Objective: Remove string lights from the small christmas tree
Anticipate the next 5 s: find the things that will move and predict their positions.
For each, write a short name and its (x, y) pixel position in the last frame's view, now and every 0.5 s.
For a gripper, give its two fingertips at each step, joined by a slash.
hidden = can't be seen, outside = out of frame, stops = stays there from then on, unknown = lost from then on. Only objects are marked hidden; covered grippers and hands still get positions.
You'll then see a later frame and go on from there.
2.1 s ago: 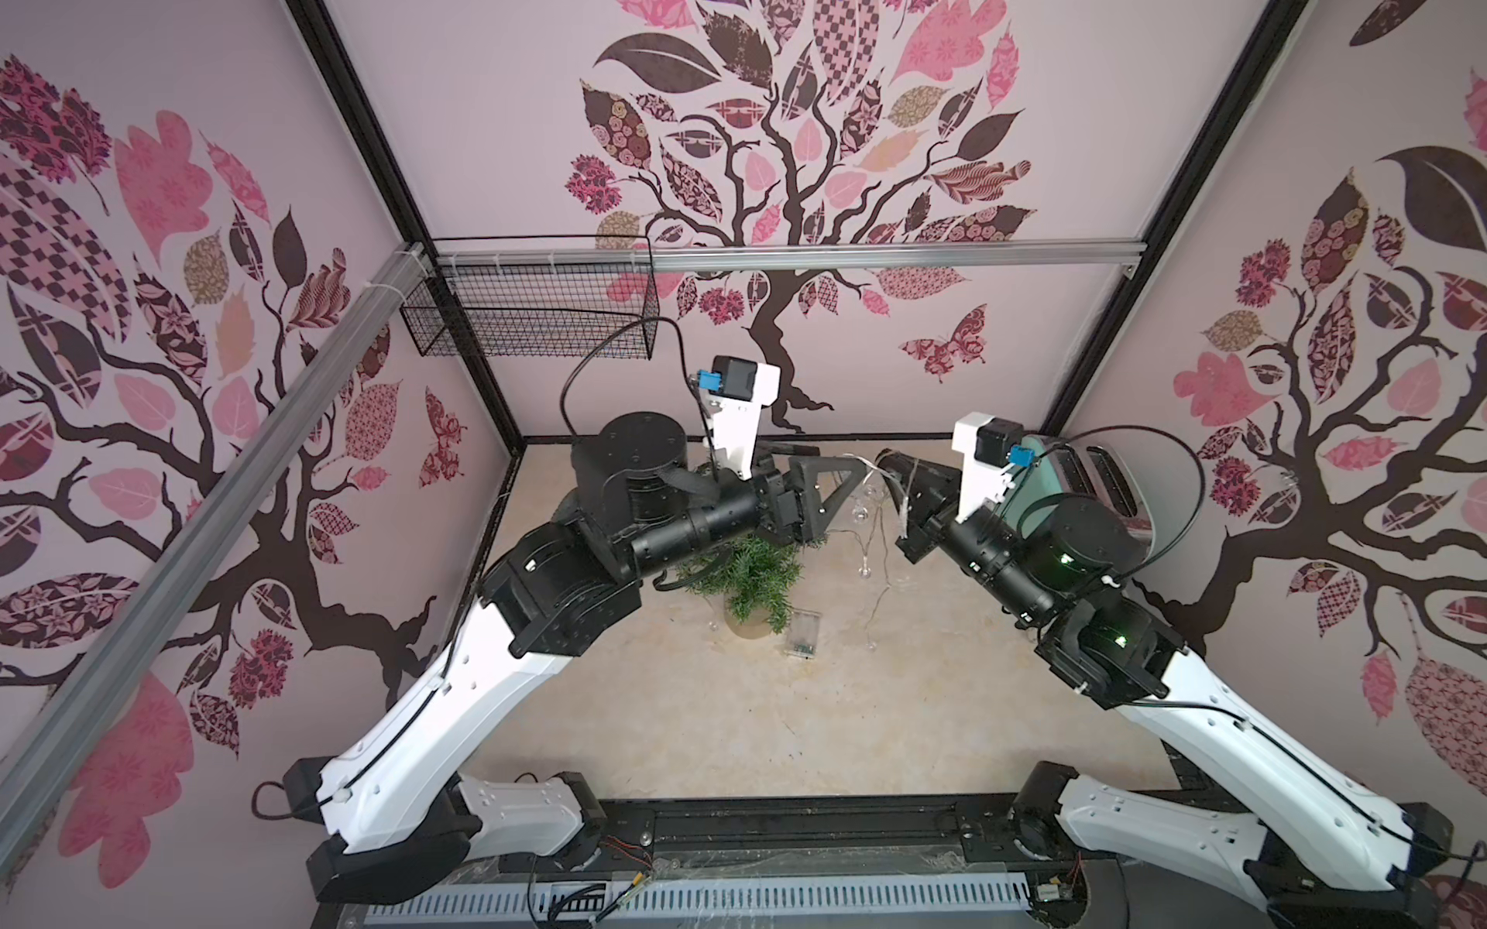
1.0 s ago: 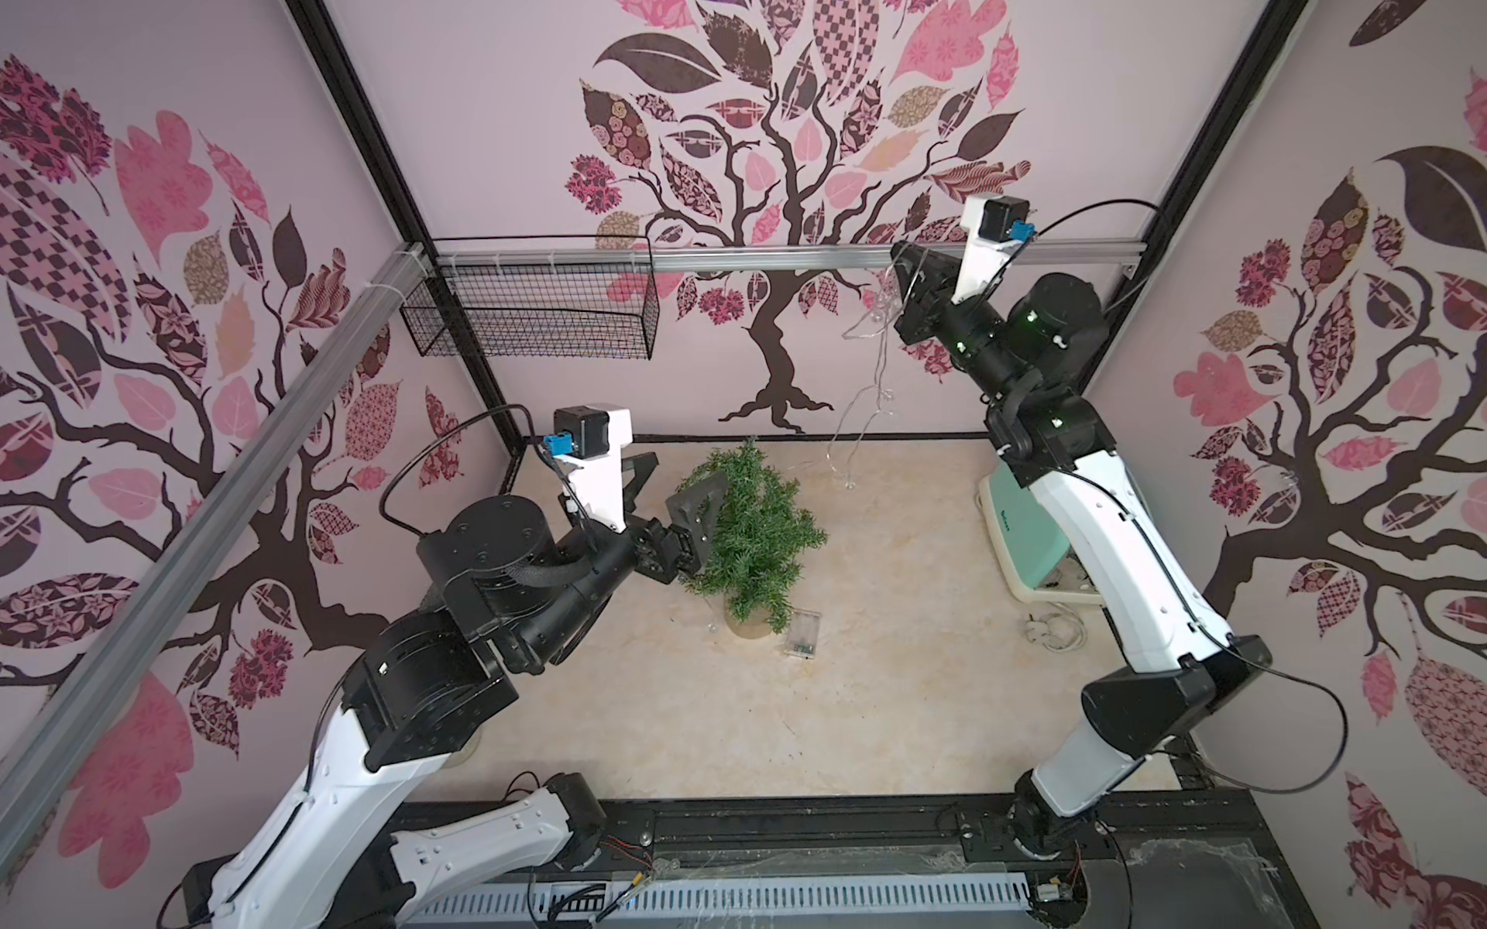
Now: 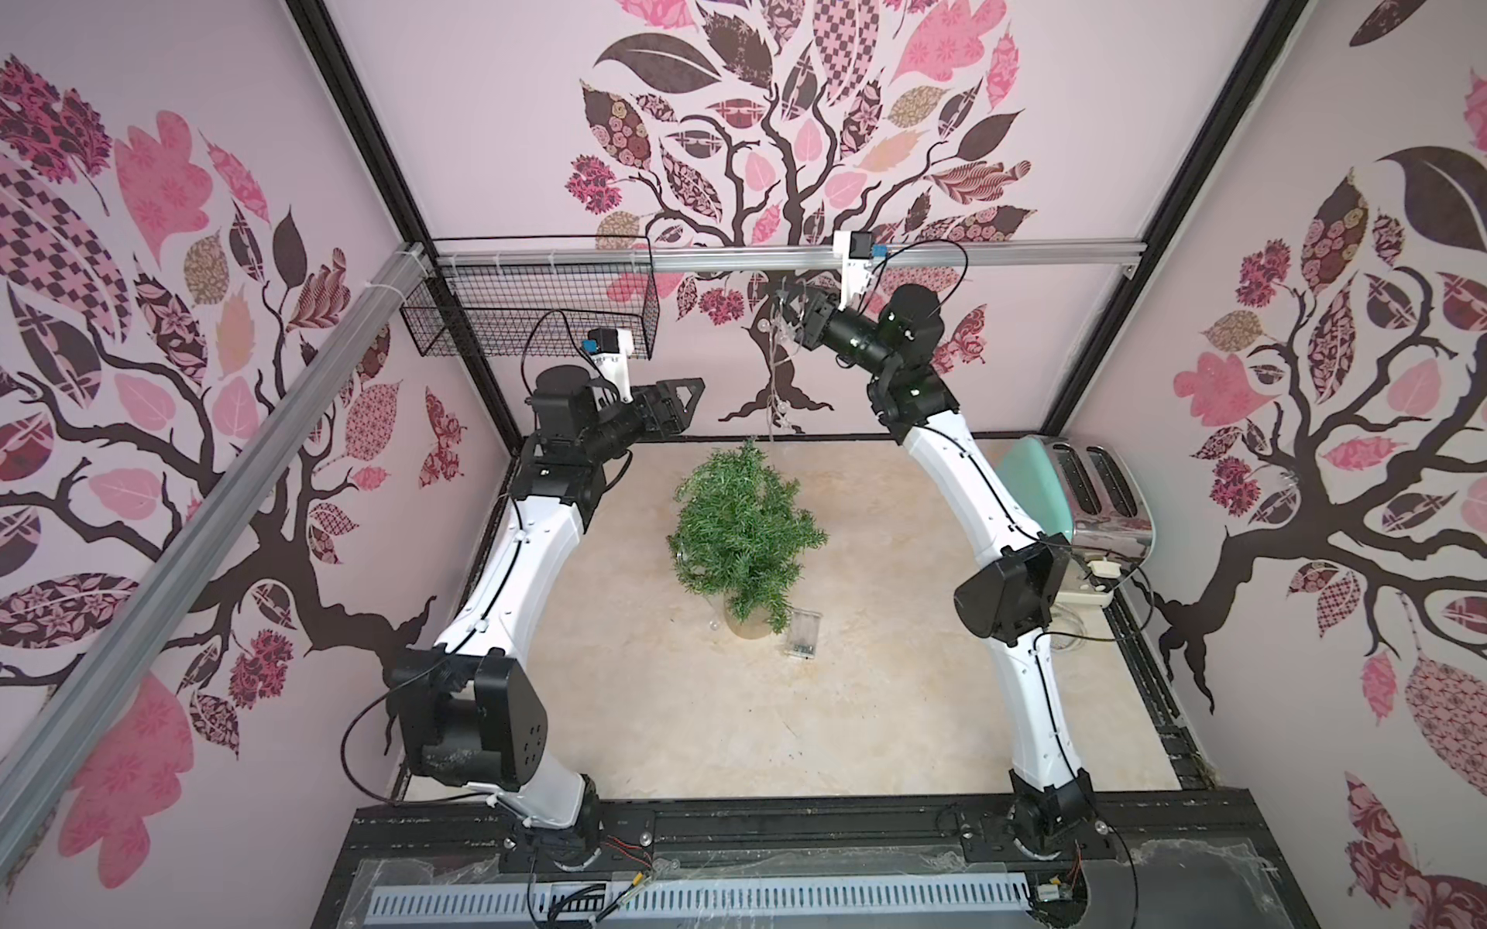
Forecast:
clear string lights: (776, 362) (756, 369) (748, 372) (748, 373) (748, 380) (750, 381) (752, 381) (748, 380) (748, 375) (748, 372) (745, 384)
robot's left gripper: (663, 384)/(699, 378) (717, 389)/(750, 392) (721, 390)/(751, 391) (699, 376)/(728, 372) (674, 366)/(691, 362) (671, 355)/(675, 354) (652, 382)/(681, 375) (674, 393)/(703, 395) (728, 380)/(755, 390) (719, 369)/(750, 374) (697, 346)/(727, 346)
robot's right gripper: (766, 284)/(766, 284) (735, 302)/(735, 302) (726, 313)/(726, 313) (737, 311)/(737, 311) (736, 327)/(736, 327) (743, 337)/(743, 337) (742, 316)/(743, 315) (730, 306)/(731, 305) (727, 310)/(728, 310) (727, 309)/(727, 308) (738, 318)/(738, 317)

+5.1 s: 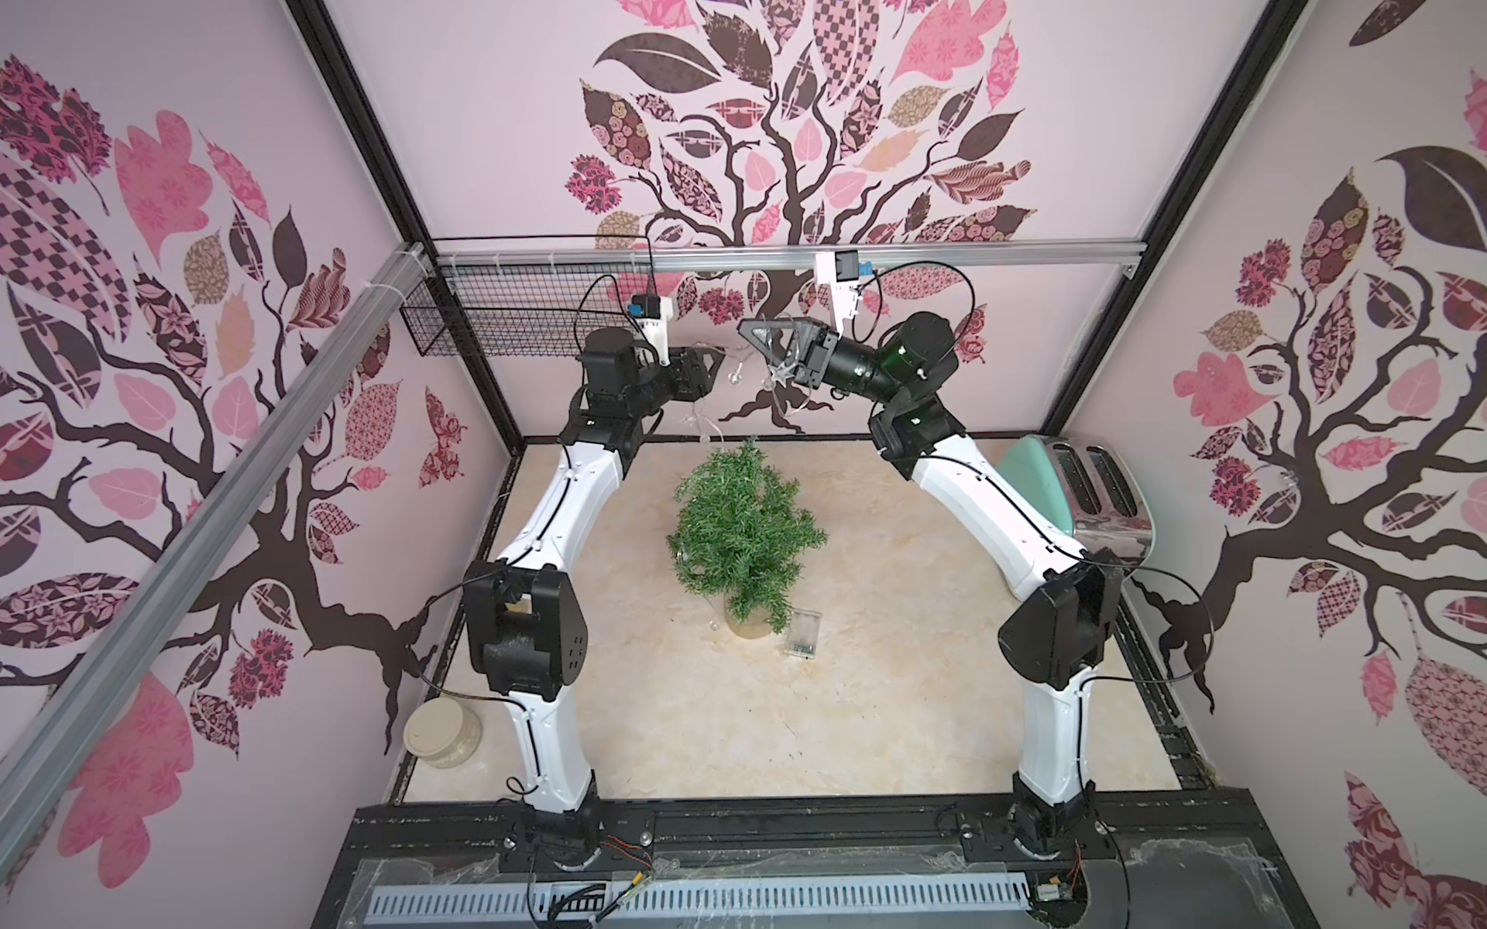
clear string lights: (743, 388) (733, 395) (722, 413) (713, 442) (722, 503) (740, 573) (758, 627) (785, 671) (794, 675) (797, 658) (821, 655)
robot's left gripper: (691, 345)/(717, 344) (667, 359)/(667, 359) (627, 356)/(628, 356) (588, 363)/(588, 363) (567, 409)/(567, 409) (607, 488)/(607, 488) (651, 529)/(651, 529) (768, 601)/(768, 601) (819, 580)/(819, 580) (852, 581)/(852, 581) (876, 582)/(876, 582)
robot's right gripper: (740, 326)/(740, 326) (737, 346)/(737, 346) (718, 349)/(718, 348) (711, 359)/(711, 358) (722, 419)/(722, 418) (774, 531)/(773, 529) (787, 624)/(787, 622) (791, 660)/(793, 651) (809, 693)/(807, 651) (803, 684)/(804, 636) (800, 645)/(801, 643)

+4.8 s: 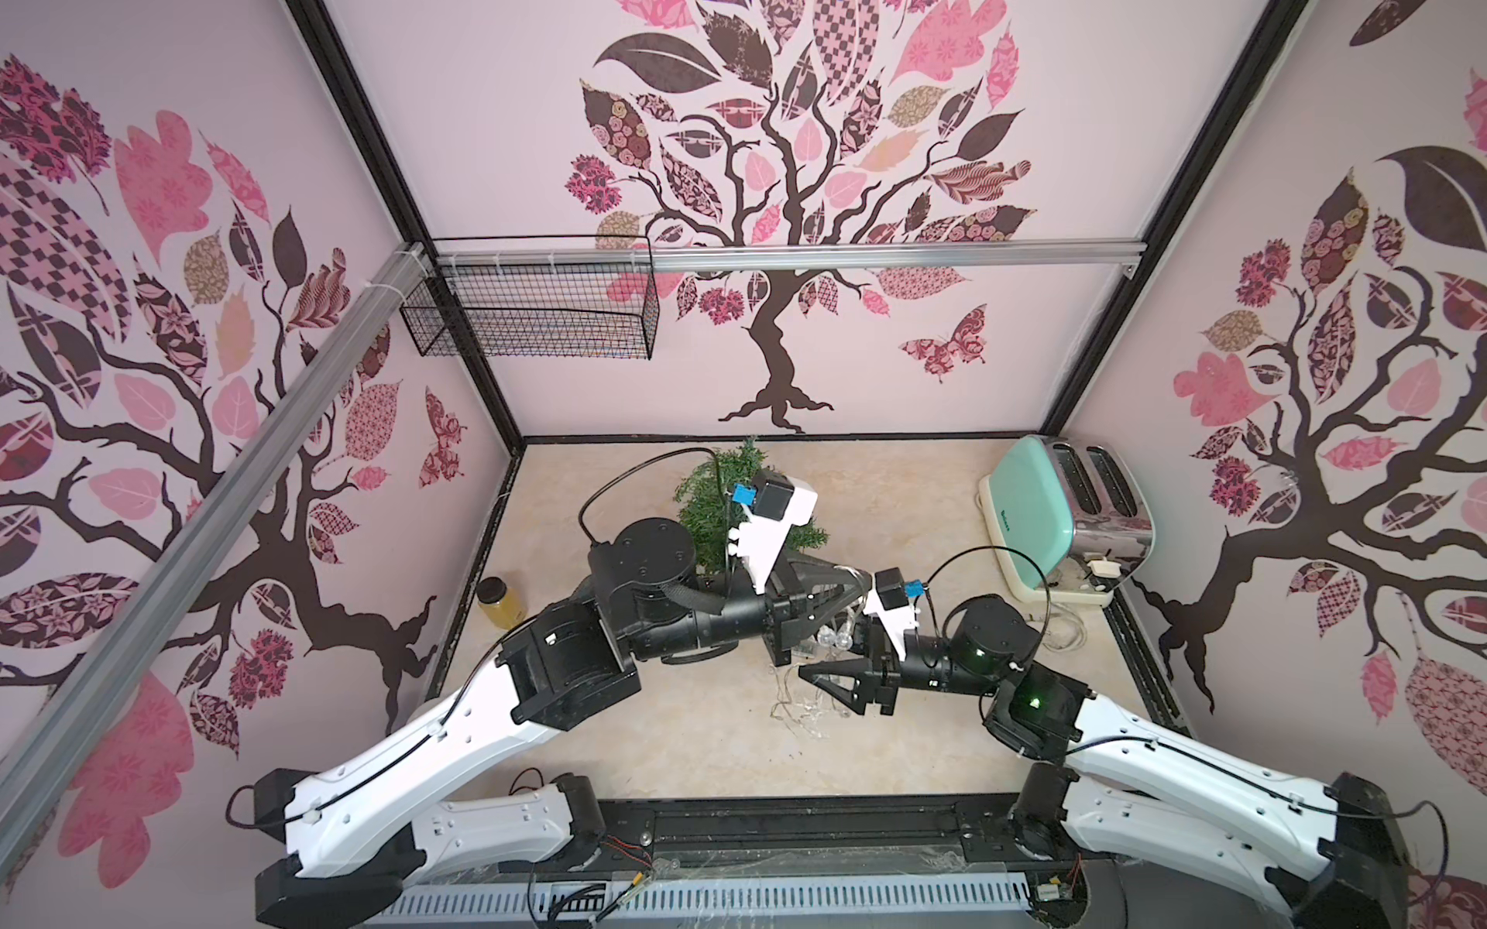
clear string lights: (813, 650) (830, 653) (854, 604) (870, 559) (884, 513) (929, 444) (899, 554) (849, 614) (842, 621) (849, 625) (855, 625)
robot's left gripper: (868, 580)/(868, 580) (867, 565)/(880, 577) (813, 535)/(865, 580) (733, 526)/(787, 568) (694, 529)/(752, 565) (671, 533)/(731, 566) (635, 538)/(699, 565) (621, 541)/(687, 563) (609, 535)/(679, 550) (561, 505)/(643, 507) (525, 530)/(583, 500)
robot's right gripper: (799, 671)/(802, 633) (808, 616)/(809, 614) (840, 537)/(841, 536) (889, 486)/(890, 485) (882, 409)/(883, 408) (948, 338)/(949, 338) (897, 496)/(898, 496) (852, 601)/(895, 610) (860, 631)/(913, 644) (858, 582)/(907, 591) (865, 521)/(913, 536)

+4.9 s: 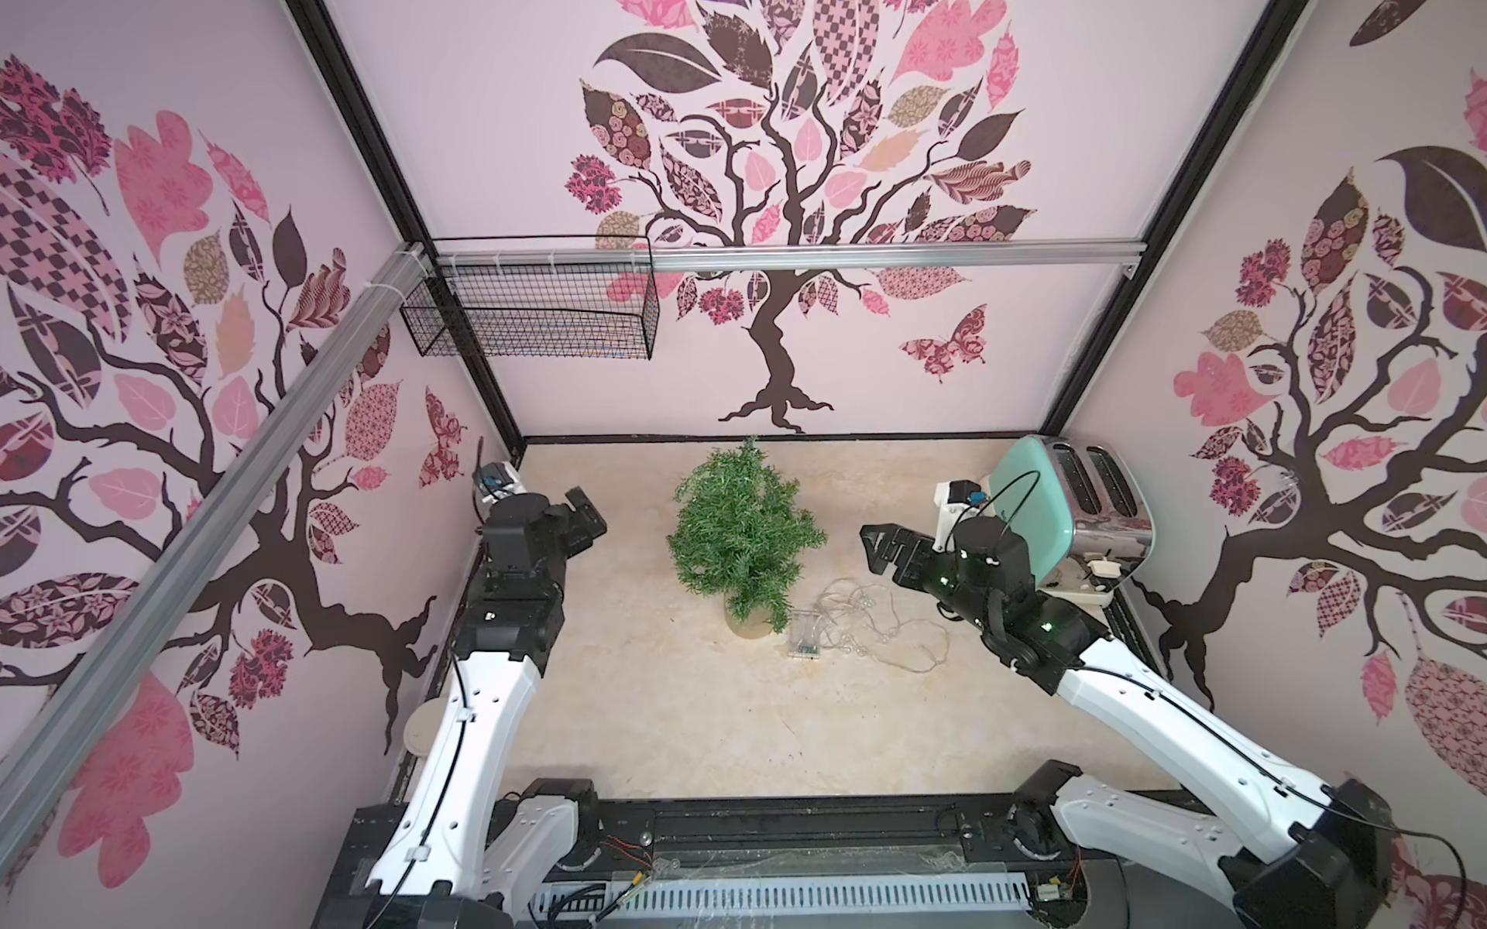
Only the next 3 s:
robot's left gripper: (518, 522)/(576, 490) (550, 549)/(607, 536) (577, 561)/(629, 556) (571, 553)/(625, 547) stops
robot's right gripper: (862, 529)/(909, 544) (883, 512)/(933, 529) (896, 519)/(949, 536) (890, 525)/(946, 531) (940, 542)/(998, 549) (942, 550)/(998, 553) (944, 557)/(999, 561)

